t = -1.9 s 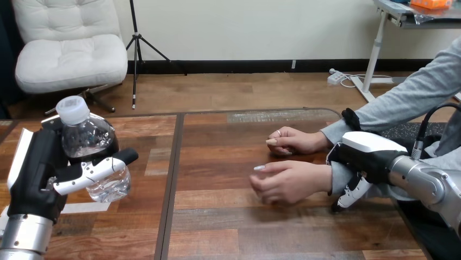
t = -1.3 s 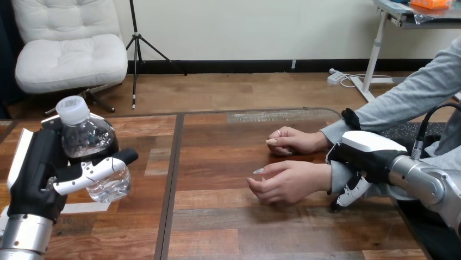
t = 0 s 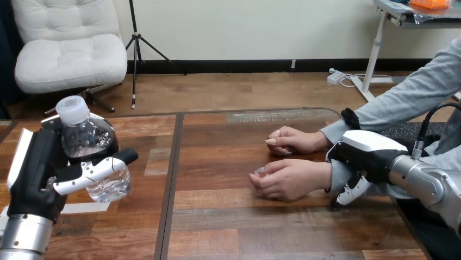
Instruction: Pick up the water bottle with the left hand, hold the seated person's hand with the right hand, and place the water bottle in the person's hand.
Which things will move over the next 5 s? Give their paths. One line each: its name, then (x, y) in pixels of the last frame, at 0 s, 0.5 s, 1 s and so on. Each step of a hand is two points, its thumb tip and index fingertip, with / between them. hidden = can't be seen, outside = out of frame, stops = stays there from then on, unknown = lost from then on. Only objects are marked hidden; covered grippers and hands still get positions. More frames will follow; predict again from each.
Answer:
right robot hand: (333, 205)/(328, 163) (333, 205)/(328, 162) (333, 204)/(328, 162) (333, 203)/(328, 161) (333, 202)/(329, 160) (331, 197)/(330, 157) stops
human hand on the left: (256, 172)/(249, 175) (256, 170)/(250, 173) (256, 169)/(250, 171) (256, 168)/(250, 171) (257, 167)/(250, 170) (257, 163)/(249, 168) (259, 160)/(250, 167) (260, 159)/(250, 166) (260, 160)/(252, 171) (263, 150)/(267, 180) (262, 141)/(264, 176)

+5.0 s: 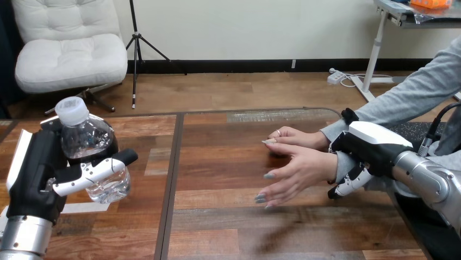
clear water bottle with black band: (92, 152) (96, 152) (102, 152) (107, 153) (120, 153) (135, 152) (152, 144) (174, 132) (195, 128) (214, 127) (230, 128)
left robot hand: (135, 154)/(110, 133) (138, 154)/(114, 132) (144, 155)/(121, 133) (148, 156)/(126, 134) (160, 157)/(139, 134) (174, 158)/(153, 133) (190, 151)/(171, 126) (212, 142)/(194, 114) (231, 139)/(214, 112) (249, 137)/(233, 112) (264, 139)/(249, 114)
right robot hand: (331, 195)/(331, 154) (330, 194)/(331, 154) (328, 191)/(329, 151) (325, 188)/(326, 148) (322, 185)/(323, 145) (319, 183)/(319, 141) (316, 180)/(316, 138) (314, 177)/(314, 135) stops
human hand on the left: (262, 141)/(264, 176) (261, 143)/(260, 173) (259, 141)/(258, 171) (256, 138)/(255, 168) (252, 137)/(251, 166) (247, 136)/(246, 163) (243, 136)/(245, 164) (241, 136)/(245, 163) (241, 138)/(247, 166) (243, 140)/(251, 171) (248, 141)/(255, 176)

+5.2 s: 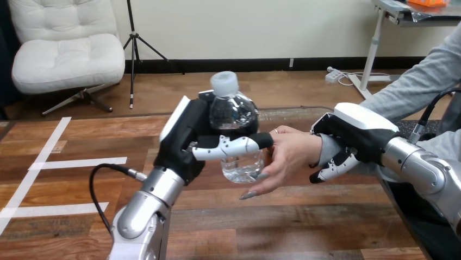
clear water bottle with black band: (236, 129) (244, 131) (247, 133) (249, 134) (249, 134) (250, 134) (251, 135) (251, 136) (251, 136) (255, 136) (260, 137)
left robot hand: (270, 139)/(255, 114) (279, 142)/(264, 116) (282, 145)/(268, 118) (283, 145)/(269, 119) (283, 146)/(269, 119) (284, 146)/(269, 119) (285, 147)/(270, 120) (285, 148)/(271, 121) (286, 148)/(271, 122) (291, 151)/(275, 120) (296, 154)/(280, 121)
human hand on the left: (250, 141)/(256, 177) (256, 141)/(266, 180) (258, 141)/(269, 180) (258, 141)/(269, 180) (258, 141)/(270, 180) (258, 142)/(273, 181) (259, 143)/(273, 181) (258, 144)/(266, 181) (257, 145)/(261, 180) stops

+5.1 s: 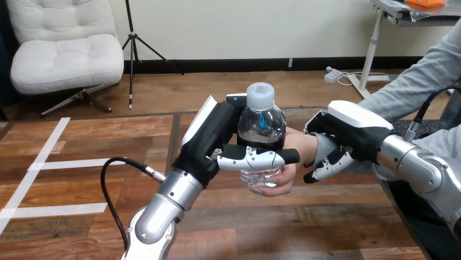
clear water bottle with black band: (261, 138) (265, 140) (269, 143) (267, 145) (266, 149) (264, 146) (270, 136) (268, 143) (266, 148) (266, 144) (266, 140)
left robot hand: (297, 155)/(281, 121) (300, 158)/(285, 122) (304, 162)/(288, 125) (301, 163)/(289, 127) (297, 169)/(290, 131) (293, 159)/(290, 109) (288, 147)/(281, 100) (277, 135)/(278, 92) (260, 124)/(270, 85) (221, 116)/(240, 78) (182, 109)/(210, 70)

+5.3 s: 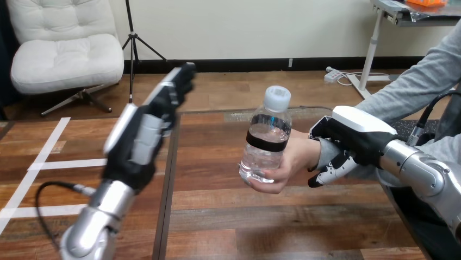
clear water bottle with black band: (267, 137) (266, 136) (266, 135) (266, 135) (266, 138) (265, 142) (264, 146) (269, 150) (271, 153) stops
left robot hand: (159, 105)/(192, 66) (122, 109)/(163, 77) (100, 114)/(147, 88) (103, 120)/(152, 99) (104, 120)/(155, 101) (105, 118)/(157, 100) (105, 117)/(159, 100) (107, 117)/(161, 99) (113, 120)/(163, 100) (119, 127)/(164, 103) (121, 139)/(160, 110)
right robot hand: (310, 183)/(311, 139) (311, 183)/(312, 139) (313, 183)/(313, 139) (315, 184)/(315, 139) (313, 184)/(312, 141) (310, 184)/(308, 144) (307, 184)/(304, 147) (300, 167)/(302, 130) (303, 141)/(302, 107) (325, 124)/(305, 92) (343, 125)/(306, 93)
human hand on the left: (257, 147)/(261, 172) (257, 146)/(260, 171) (257, 145)/(259, 169) (258, 144)/(259, 168) (258, 148)/(258, 170) (258, 153)/(255, 172) (259, 158)/(253, 173) (263, 163)/(255, 175) (266, 166)/(256, 177) stops

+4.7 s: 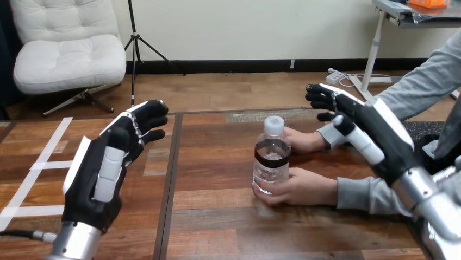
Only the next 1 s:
left robot hand: (121, 130)/(164, 105) (121, 146)/(157, 114) (117, 154)/(151, 125)
right robot hand: (336, 119)/(308, 88) (348, 129)/(305, 97) (358, 137)/(311, 109)

